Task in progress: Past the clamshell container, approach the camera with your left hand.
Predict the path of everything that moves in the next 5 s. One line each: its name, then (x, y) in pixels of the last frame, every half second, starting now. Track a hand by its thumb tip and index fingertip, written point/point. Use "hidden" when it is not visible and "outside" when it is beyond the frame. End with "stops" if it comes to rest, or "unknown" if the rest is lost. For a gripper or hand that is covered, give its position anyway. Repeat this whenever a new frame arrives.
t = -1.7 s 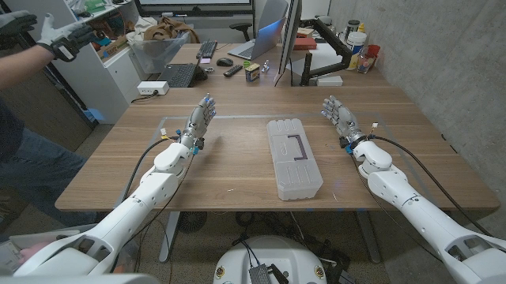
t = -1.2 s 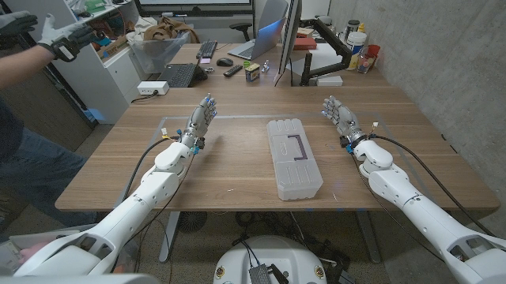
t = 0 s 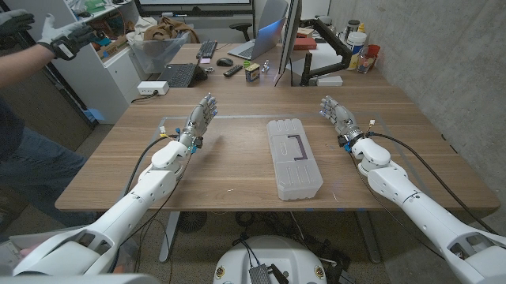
left robot hand: (206, 101)/(210, 94) (204, 101)/(208, 94) (202, 102)/(206, 95) (200, 103)/(204, 96) (198, 105)/(201, 98) (195, 105)/(198, 99) (192, 105)/(195, 99) (188, 106)/(191, 99) (186, 106)/(189, 99) (183, 107)/(187, 101) (179, 106)/(182, 101)
gloved human hand on the left: (0, 9)/(24, 9) (0, 9)/(18, 8) (0, 8)/(12, 6) (0, 8)/(9, 6) (0, 8)/(6, 6) outside outside outside outside outside outside

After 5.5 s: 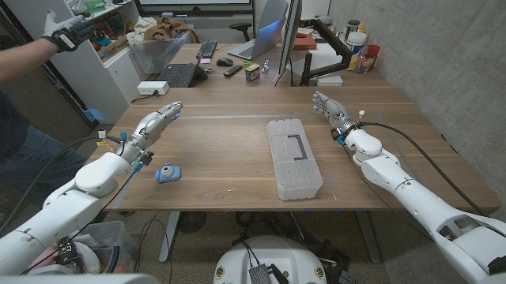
left robot hand: (179, 106)/(179, 102) (177, 107)/(177, 102) (175, 109)/(174, 103) (174, 113)/(172, 105) (174, 117)/(171, 107) (175, 120)/(169, 109) (174, 125)/(167, 112) (172, 130)/(165, 115) (172, 136)/(163, 118) (173, 139)/(163, 121) (171, 143)/(161, 124)

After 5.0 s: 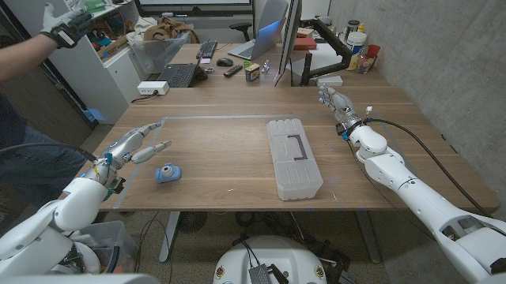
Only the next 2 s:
left robot hand: (171, 143)/(161, 124) (174, 145)/(164, 126) (174, 148)/(165, 130) (175, 151)/(166, 134) (175, 153)/(167, 137)

